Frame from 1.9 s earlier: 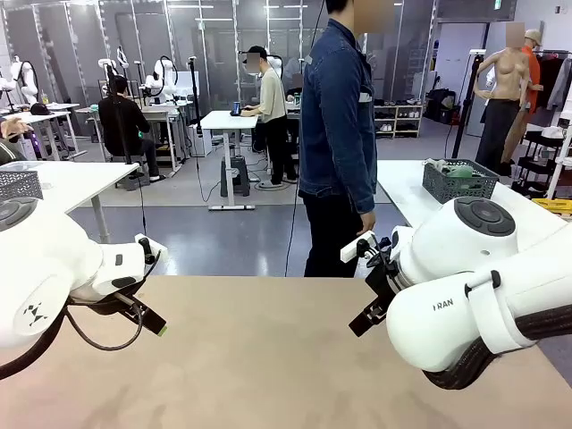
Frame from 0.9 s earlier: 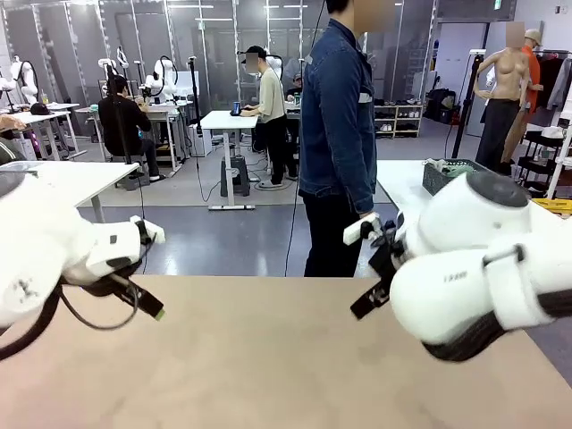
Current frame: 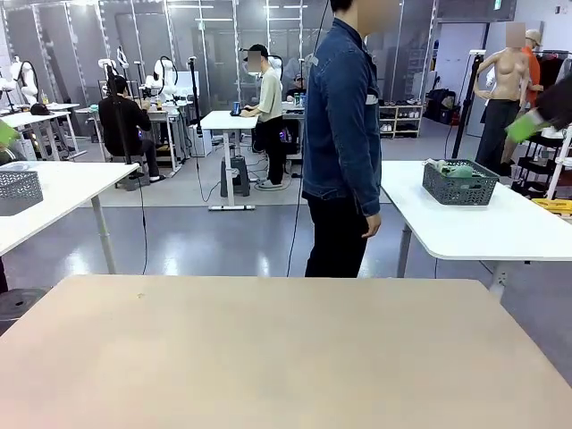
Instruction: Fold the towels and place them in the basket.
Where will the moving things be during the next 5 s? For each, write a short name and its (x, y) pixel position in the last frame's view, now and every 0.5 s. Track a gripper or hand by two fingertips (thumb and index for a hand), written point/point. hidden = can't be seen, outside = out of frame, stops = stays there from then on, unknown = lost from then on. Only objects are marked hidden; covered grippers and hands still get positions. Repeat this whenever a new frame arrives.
white towel: hidden hidden hidden hidden hidden hidden hidden (427, 146) (421, 162) stops
dark gray perforated basket: (459, 181) (459, 181) (459, 181) (453, 181) (442, 164) (440, 140) (446, 121) (448, 110) (450, 126) (440, 174) (465, 195)
green towel: (459, 174) (459, 174) (459, 174) (453, 175) (440, 162) (427, 152) (418, 154) (413, 169) (407, 170) stops
blue-gray towel: (444, 170) (444, 170) (444, 170) hidden (418, 151) (414, 150) (408, 150) (405, 162) (405, 164) hidden hidden
hand on the left: (364, 236)/(373, 235) (391, 220)/(399, 221) (441, 181)/(445, 191) (465, 168)/(470, 180) (452, 148)/(457, 160) (445, 124)/(452, 137) (444, 107)/(456, 121) (442, 98)/(456, 109) (452, 113)/(460, 125) (445, 159)/(452, 170) (416, 191)/(418, 200)
hand on the right: outside outside outside outside outside outside outside (416, 101)/(424, 101) (423, 110)/(432, 112) (423, 146)/(430, 151) (444, 163)/(452, 165)
robot's left gripper: (12, 143)/outside outside outside stops
robot's right gripper: (541, 130)/(506, 137) outside outside stops

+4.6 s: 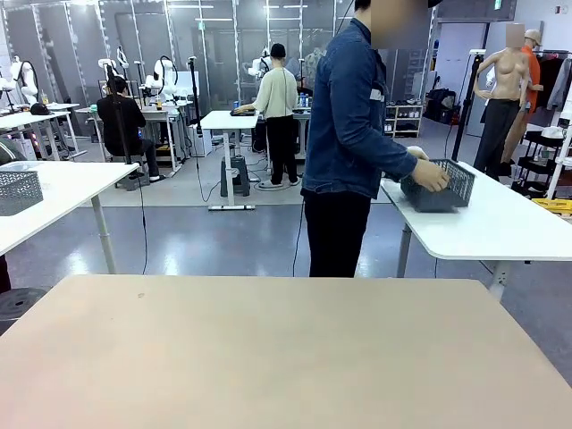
white towel: (422, 163) (422, 163) (422, 163) (423, 164) (423, 162) (435, 149) (410, 161) (305, 197) (277, 216) (272, 231) (264, 274)
dark gray perforated basket: (438, 185) (472, 197) (506, 209) (520, 214) stops
hand on the left: (442, 169)/(450, 180) (409, 196)/(410, 205) (375, 224)/(371, 231) (380, 237)/(371, 244) (391, 237)/(380, 244) (379, 234)/(371, 241) (378, 181)/(380, 190) (298, 167)/(301, 176) (259, 177)/(259, 186) (229, 186)/(228, 197) (188, 213)/(184, 231)
hand on the right: (423, 154)/(429, 160) (450, 165)/(457, 167) (476, 177)/(486, 173) (453, 167)/(462, 165) (417, 150)/(424, 151) (433, 128)/(441, 126) (405, 130)/(410, 136) (325, 165)/(321, 177) (312, 185)/(309, 196) (324, 195)/(326, 204) (354, 210)/(359, 222)

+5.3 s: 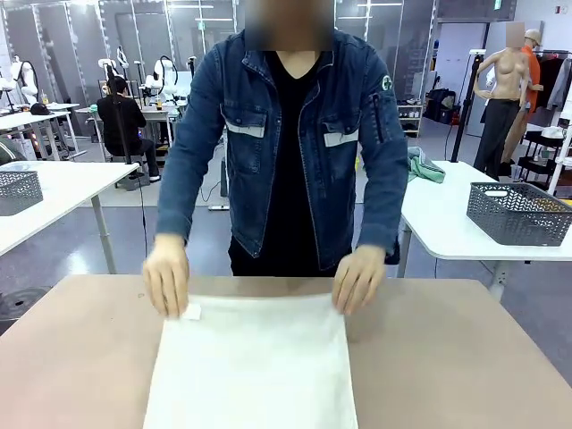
blue-gray towel: (408, 160) (408, 160) (408, 160) (408, 160) (408, 160) (407, 159) (405, 158) (404, 156) (407, 160) (410, 163) (410, 177)
hand on the left: (186, 298)/(182, 313) (208, 298)/(207, 309) (205, 278)/(191, 282) (235, 276)/(227, 282) (266, 273)/(262, 282) (301, 256)/(297, 263) (337, 238)/(332, 244) (372, 220)/(366, 225) (400, 190)/(399, 196) (429, 160)/(431, 167) (445, 153)/(446, 162)
hand on the right: (335, 297)/(340, 311) (325, 300)/(329, 315) (333, 258)/(341, 270) (333, 231)/(340, 241) (334, 205)/(338, 213) (358, 183)/(363, 187) (381, 161)/(388, 161) (404, 139)/(414, 136) (407, 137)/(415, 135) (409, 135)/(417, 135) outside
robot's left gripper: outside outside outside outside outside (2, 295)/(20, 239) (2, 297)/(20, 240) (37, 337)/(60, 282) (95, 369)/(118, 317) (137, 383)/(153, 336) (149, 398)/(161, 353)
robot's right gripper: outside outside outside outside (500, 182)/(490, 223) (437, 247)/(435, 297) (434, 249)/(431, 299) (399, 284)/(399, 334) (366, 322)/(368, 371) (356, 354)/(358, 404) (346, 365)/(348, 414)

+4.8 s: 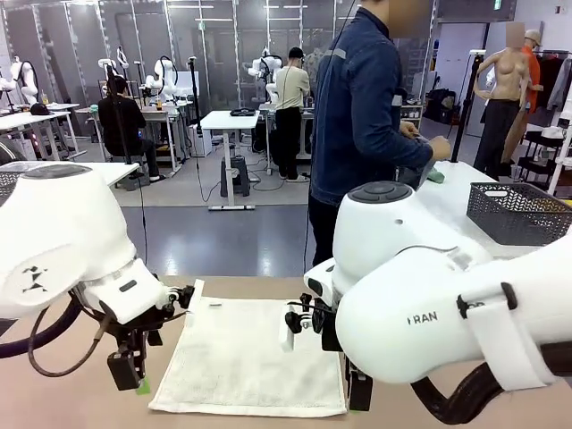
blue-gray towel: (412, 167) (411, 183) (424, 173) (437, 188) (438, 195) (432, 196) (427, 194) (427, 193) (429, 192) (430, 195) hidden
hand on the left: (443, 147)/(448, 156) (450, 155)/(450, 164) (465, 147)/(465, 157) (451, 172)/(450, 181) (435, 185)/(433, 194) (419, 192)/(416, 199) (430, 184)/(427, 190) (451, 180)/(447, 188) (461, 187)/(456, 196) (459, 199)/(463, 203) outside
hand on the right: (411, 133)/(418, 134) outside (420, 122)/(427, 124) outside outside outside outside outside outside outside outside
robot's left gripper: (145, 391)/(159, 346) (152, 408)/(163, 364) (149, 427)/(162, 385) outside/(161, 394) outside/(162, 396) outside/(160, 414) (162, 417)/(162, 416) (162, 416)/(163, 413) (166, 408)/(166, 406) (156, 387)/(157, 385) (148, 370)/(149, 367)
robot's right gripper: (350, 363)/(352, 413) (342, 370)/(344, 419) (339, 379)/(341, 427) (338, 382)/outside (338, 387)/outside (338, 395)/outside (337, 400)/(338, 425) (336, 407)/(336, 409) (335, 395)/(335, 397) (332, 374)/(332, 375) (330, 351)/(330, 352)

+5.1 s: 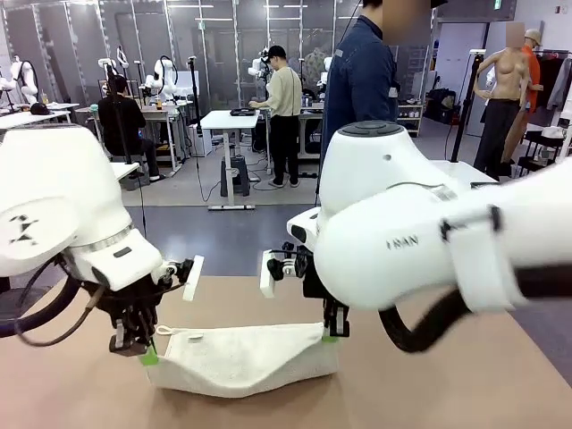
robot's left gripper: (151, 363)/(151, 361) (164, 329)/(165, 327) (175, 328)/(175, 327) (172, 328)/(172, 327) (173, 334)/(174, 324) (175, 328)/(175, 313) (167, 331)/(165, 305) (135, 339)/(118, 314) (120, 347)/(101, 319) (111, 318)/(91, 291) (48, 248)/(28, 216)
robot's right gripper: (329, 342)/(329, 343) (323, 323)/(323, 324) (318, 316)/(318, 316) (327, 321)/(327, 321) (324, 317)/(324, 325) (319, 303)/(319, 324) (328, 297)/(322, 324) (360, 300)/(331, 323) (362, 311)/(328, 332) (359, 323)/(323, 337) (357, 348)/(316, 347)

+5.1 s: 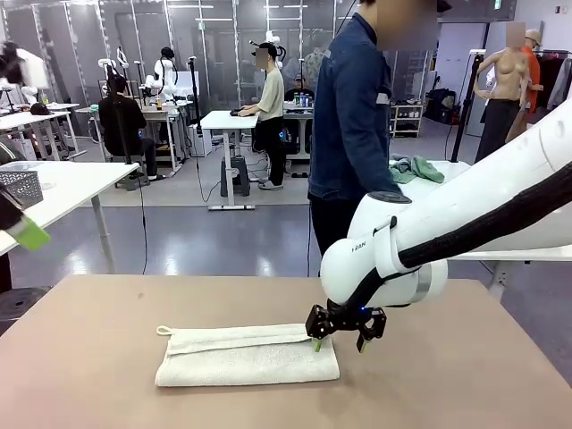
white towel: (248, 356) (248, 356) (248, 356) (251, 356) (255, 356) (266, 357) (283, 359) (294, 356) (281, 359) (276, 361) (272, 362)
light gray towel: (402, 165) (402, 165) (402, 165) (402, 165) (403, 165) (412, 148) (420, 127) (402, 133) hidden hidden hidden
hand on the left: outside outside (398, 219)/(388, 228) (391, 220)/(383, 229) (379, 218)/(374, 226) (386, 210)/(381, 218) (403, 188)/(400, 197) (413, 135)/(417, 143) (409, 135)/(414, 142) outside outside
hand on the right: outside outside outside (399, 161)/(408, 162) (401, 163)/(410, 163) (404, 144)/(413, 141) (407, 118)/(415, 115) (399, 126)/(408, 126) outside outside outside
robot's left gripper: (37, 241)/(16, 209) outside stops
robot's right gripper: (358, 351)/(317, 348) (360, 356)/(318, 354) (353, 360)/(312, 358) (327, 364)/(326, 363) (331, 361)/(321, 360) (329, 361)/(325, 360) (362, 348)/(358, 348) (354, 315)/(349, 316) (307, 318)/(303, 319) (276, 340)/(272, 342) (270, 338)/(246, 349)

